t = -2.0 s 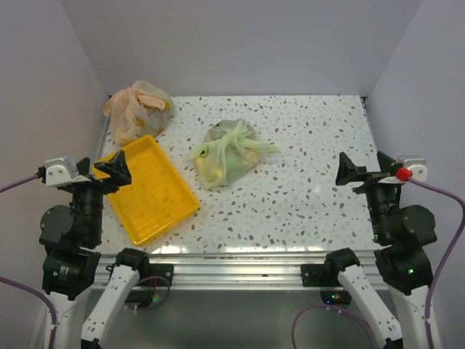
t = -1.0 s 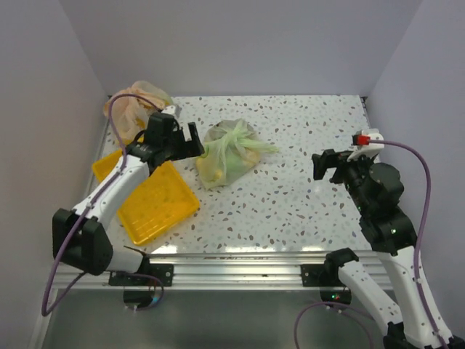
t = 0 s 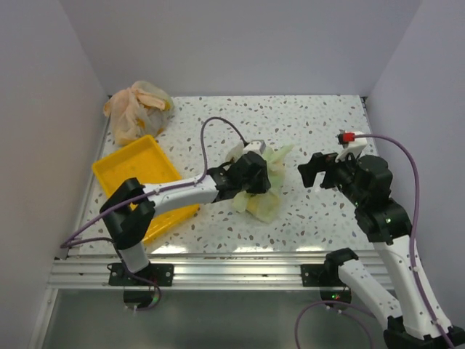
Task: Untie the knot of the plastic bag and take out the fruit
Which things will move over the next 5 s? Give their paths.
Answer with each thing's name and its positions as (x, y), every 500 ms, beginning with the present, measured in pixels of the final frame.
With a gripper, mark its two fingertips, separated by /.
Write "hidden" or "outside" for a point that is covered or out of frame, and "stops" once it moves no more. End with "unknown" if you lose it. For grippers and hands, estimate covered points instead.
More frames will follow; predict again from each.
pale green plastic bag: (260, 183) (265, 189) (265, 191) (264, 189) (262, 184) (259, 176) (246, 181) (240, 182) (241, 182) (243, 183) (246, 184)
robot's left gripper: (264, 184)/(269, 184) (249, 164)/(273, 165) (239, 174)/(260, 178) (245, 171)/(258, 175) (247, 171)/(247, 171) (218, 156)/(218, 156) (204, 161)/(204, 161) (206, 163)/(206, 163) (207, 163)/(207, 163) (202, 163)/(202, 163) (201, 170)/(201, 170)
robot's right gripper: (299, 165)/(326, 160) (285, 173)/(305, 169) (270, 187)/(282, 185) (272, 190)/(274, 190) (279, 187)/(279, 187) (304, 177)/(304, 177) (296, 174)/(310, 175) (254, 177)/(271, 167) (240, 187)/(250, 176) (270, 168)/(270, 168) (311, 163)/(311, 163)

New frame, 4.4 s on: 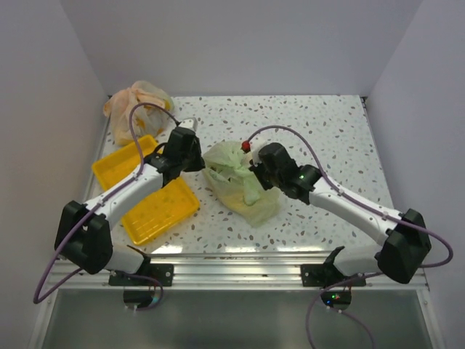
pale green plastic bag: (242, 182) (245, 184) (248, 186) (251, 187) (251, 187) (250, 176) (249, 167) (246, 174) (244, 178) (250, 182) (252, 179)
brown longan bunch: hidden hidden hidden hidden hidden hidden (231, 164) (230, 169) (231, 177) (237, 185) (234, 178)
yellow banana bunch: hidden hidden hidden hidden hidden (248, 203) (259, 191) (261, 191) (263, 192) (266, 186) (267, 181)
dark red apple: hidden hidden hidden hidden hidden (220, 159) (217, 164) (215, 169) (214, 174) hidden (219, 173)
orange-yellow mango: hidden hidden hidden hidden hidden (238, 156) (232, 156) (230, 160) (236, 166) stops
robot's left gripper: (203, 162)/(203, 162) (201, 168)/(201, 168) (194, 170)/(209, 168) (233, 149)/(253, 168) (231, 159)/(242, 177) (216, 135)/(216, 135) (202, 146)/(202, 146) (204, 157)/(204, 157) (194, 170)/(194, 170) (193, 187)/(201, 184) (194, 162)/(220, 161)
robot's right gripper: (261, 174)/(261, 174) (309, 160)/(309, 160) (304, 164)/(304, 164) (297, 161)/(297, 161) (296, 162)/(296, 162) (305, 159)/(305, 159) (296, 137)/(319, 138) (242, 147)/(268, 141) (272, 170)/(297, 172) (296, 187)/(320, 193) (292, 171)/(318, 172)

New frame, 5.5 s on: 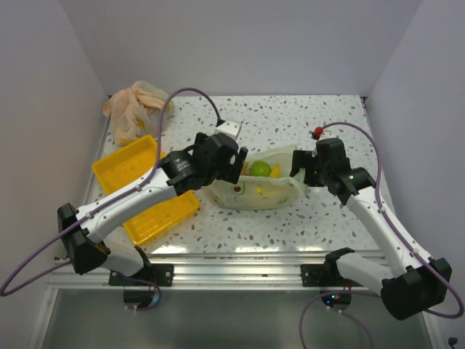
pale green plastic bag: (252, 179) (250, 181) (250, 175) (251, 144) (250, 157) (249, 167) (251, 167) (250, 167) (254, 163) (251, 161) (247, 164)
brown longan bunch: (235, 177) (238, 181) (237, 183) hidden (232, 169) (235, 164) stops
yellow banana bunch: (267, 181) (265, 183) (266, 180) (265, 151) (267, 164) (267, 167) (267, 167) (266, 168) (267, 167) hidden (263, 171)
round green fruit: (260, 170) (259, 174) (258, 170) (257, 138) hidden (259, 161) (259, 161) hidden (259, 160) hidden hidden
dark red apple: hidden hidden (219, 177) hidden hidden (217, 162) (219, 161) (219, 161) (224, 157) hidden hidden
orange-yellow mango: (237, 166) hidden (236, 156) (233, 129) (234, 139) (236, 156) (237, 156) (237, 156) (236, 153) (232, 150) (232, 150)
robot's left gripper: (208, 159)/(235, 169) (189, 176)/(213, 179) (196, 173)/(203, 173) (212, 119)/(212, 119) (206, 174)/(206, 174) (203, 161)/(203, 161) (204, 159)/(204, 159) (206, 159)/(206, 159) (210, 158)/(210, 158) (209, 153)/(222, 150) (191, 133)/(215, 132)
robot's right gripper: (291, 176)/(317, 177) (292, 187)/(317, 188) (296, 187)/(315, 189) (310, 141)/(312, 142) (293, 167)/(316, 172) (290, 143)/(313, 143) (282, 130)/(301, 122) (239, 166)/(247, 160) (239, 209)/(240, 208) (236, 212)/(246, 198) (232, 175)/(248, 155)

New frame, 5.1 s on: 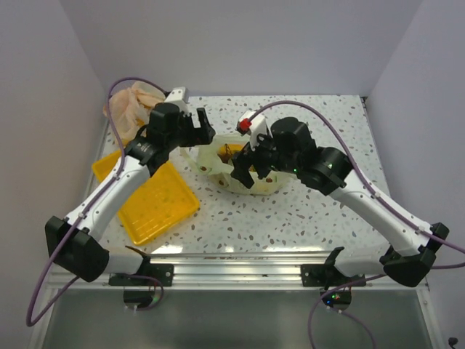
pale green plastic bag: (247, 164) (249, 165) (249, 166) (246, 168) (247, 170) (250, 174) (253, 177) (251, 170) (250, 166) stops
brown longan bunch: (237, 162) (240, 165) (241, 166) (241, 174) (238, 177) (237, 177) (237, 176) (237, 170) stops
yellow banana bunch: (263, 171) (265, 167) (264, 167) (259, 172) hidden hidden (258, 182) (257, 177) stops
orange-yellow mango: (232, 151) (234, 151) (238, 152) (242, 153) (243, 155) hidden hidden hidden (250, 150) stops
robot's left gripper: (191, 133)/(214, 132) (214, 145)/(236, 153) (225, 158)/(241, 172) (230, 197)/(241, 205) (219, 203)/(236, 211) (215, 195)/(235, 201) (213, 174)/(235, 176) (214, 156)/(237, 156) (225, 146)/(244, 149) (234, 146)/(248, 150) (233, 152)/(246, 155)
robot's right gripper: (232, 173)/(249, 152) (244, 152)/(263, 132) (248, 147)/(265, 131) (264, 133)/(266, 132) (257, 130)/(280, 126) (263, 171)/(276, 170) (287, 197)/(288, 197) (279, 184)/(281, 185) (278, 181)/(279, 182) stops

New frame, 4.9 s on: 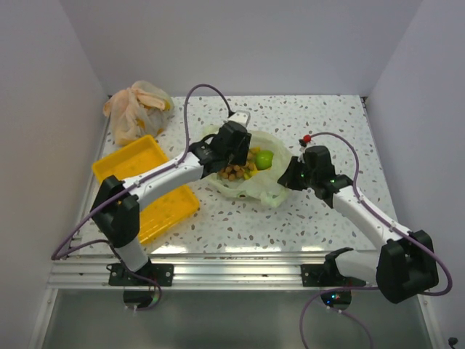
brown longan bunch: (237, 167) (237, 166) (236, 161) (235, 164) (235, 164) (235, 167) (236, 171) (238, 166) (230, 140) (164, 147) (143, 168)
robot's left gripper: (231, 152)/(245, 155) (242, 154)/(255, 158) (224, 133)/(240, 134) (230, 141)/(244, 144) (234, 140)/(245, 143) (238, 151)/(240, 152) (240, 156)/(240, 156) (243, 153)/(243, 153) (230, 115)/(230, 115) (150, 124)/(150, 124) (141, 152)/(141, 151)
robot's right gripper: (279, 181)/(279, 181) (279, 180)/(280, 180) (279, 182)/(280, 183) (279, 183)/(280, 183) (279, 183)/(280, 183) (279, 184)/(280, 184) (279, 180)/(279, 181) (280, 177)/(280, 177) (281, 179)/(281, 179) (283, 180)/(284, 180) (284, 189)/(284, 189)

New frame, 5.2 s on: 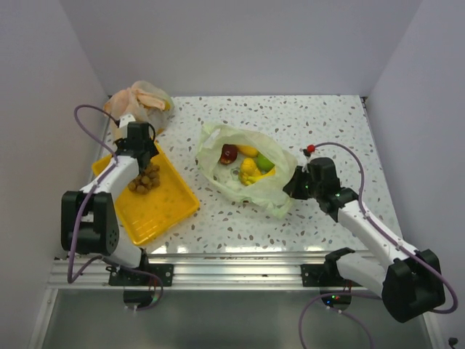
pale green plastic bag: (247, 168) (250, 172) (254, 177) (252, 177) (251, 176) (250, 177) (249, 175) (250, 173) (251, 177) stops
yellow banana bunch: (258, 177) (258, 179) (258, 182) (258, 182) (258, 183) (255, 182) (252, 179) (249, 171) (236, 154) (195, 147) (153, 180)
orange-yellow mango: (247, 150) (246, 152) (246, 156) hidden hidden hidden hidden (251, 158) stops
yellow pear: (249, 167) (249, 167) hidden hidden hidden hidden hidden hidden (244, 182) stops
robot's left gripper: (135, 157)/(148, 151) (169, 141)/(190, 136) (238, 165)/(258, 168) (240, 173)/(259, 170) (240, 179)/(256, 173) (240, 172)/(245, 170) (226, 157)/(231, 156) (214, 152)/(220, 152) (213, 131)/(220, 131) (152, 126)/(159, 124) (119, 171)/(125, 169)
robot's right gripper: (284, 188)/(284, 188) (287, 199)/(287, 199) (287, 201)/(287, 201) (286, 198)/(286, 198) (285, 198)/(285, 198) (285, 197)/(286, 197) (288, 192)/(288, 192) (289, 180)/(289, 180) (289, 192)/(289, 192) stops

